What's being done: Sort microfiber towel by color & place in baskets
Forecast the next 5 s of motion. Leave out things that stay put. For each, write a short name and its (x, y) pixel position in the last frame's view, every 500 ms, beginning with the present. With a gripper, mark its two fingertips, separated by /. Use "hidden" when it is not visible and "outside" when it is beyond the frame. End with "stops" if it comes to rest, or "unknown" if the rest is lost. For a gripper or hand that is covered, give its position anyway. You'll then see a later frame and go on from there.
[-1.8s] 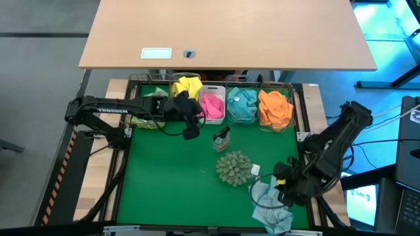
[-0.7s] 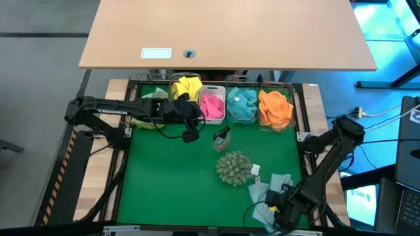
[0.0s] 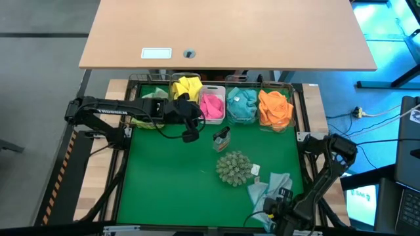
light blue microfiber towel: (270, 201) (270, 200) (269, 193) (268, 186) (265, 177) (266, 164) (271, 139) (278, 119) (268, 116) (256, 100) (247, 86)
robot's left gripper: (202, 115)/(203, 120) (202, 115)/(203, 120) (199, 113)/(200, 118) (174, 103)/(175, 109) (155, 110)/(155, 115) (159, 118)/(159, 123) (165, 125)/(165, 130) (169, 126)/(169, 131) stops
robot's right gripper: (274, 215)/(276, 208) (272, 211)/(274, 205) (271, 206)/(272, 205) (269, 198)/(269, 198) (269, 184)/(269, 184) (272, 160)/(272, 159) (282, 132)/(282, 132) (296, 106)/(296, 106) (284, 110)/(284, 110) (264, 89)/(264, 89) (255, 74)/(255, 74)

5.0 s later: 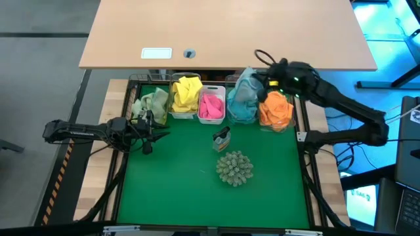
light blue microfiber towel: (247, 86) (238, 91) (233, 98) (234, 101) (237, 104) stops
robot's right gripper: (255, 74)/(255, 74) (238, 80)/(238, 80) (235, 90)/(235, 90) (239, 101)/(239, 101) (243, 107)/(243, 106) (249, 109)/(249, 109) (247, 108)/(249, 105) (247, 99)/(250, 93) (233, 99)/(235, 93) (226, 107)/(227, 100) (227, 105)/(227, 104)

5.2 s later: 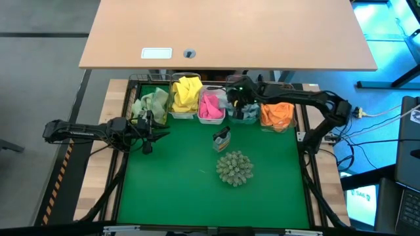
robot's left gripper: (170, 128)/(170, 133) (170, 128)/(170, 133) (170, 128)/(170, 133) (170, 128)/(170, 133) (170, 128)/(170, 133) (170, 128)/(170, 133) (170, 128)/(169, 133) (167, 125)/(168, 130) (163, 123)/(164, 128) stops
robot's right gripper: (228, 102)/(229, 101) (245, 94)/(245, 94) (246, 104)/(247, 103) (245, 105)/(246, 104) (247, 103)/(249, 97) (251, 98)/(253, 92) (261, 112)/(263, 106) (278, 115)/(280, 109) (289, 119)/(290, 113) (273, 123)/(272, 118) (266, 121)/(267, 116)

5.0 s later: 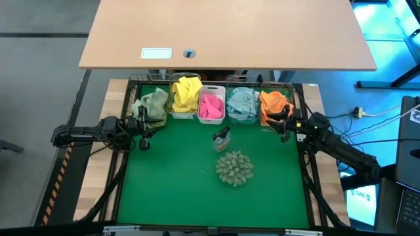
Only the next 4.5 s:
robot's right gripper: (266, 121)/(267, 116) (264, 122)/(265, 117) (263, 126)/(264, 121) stops

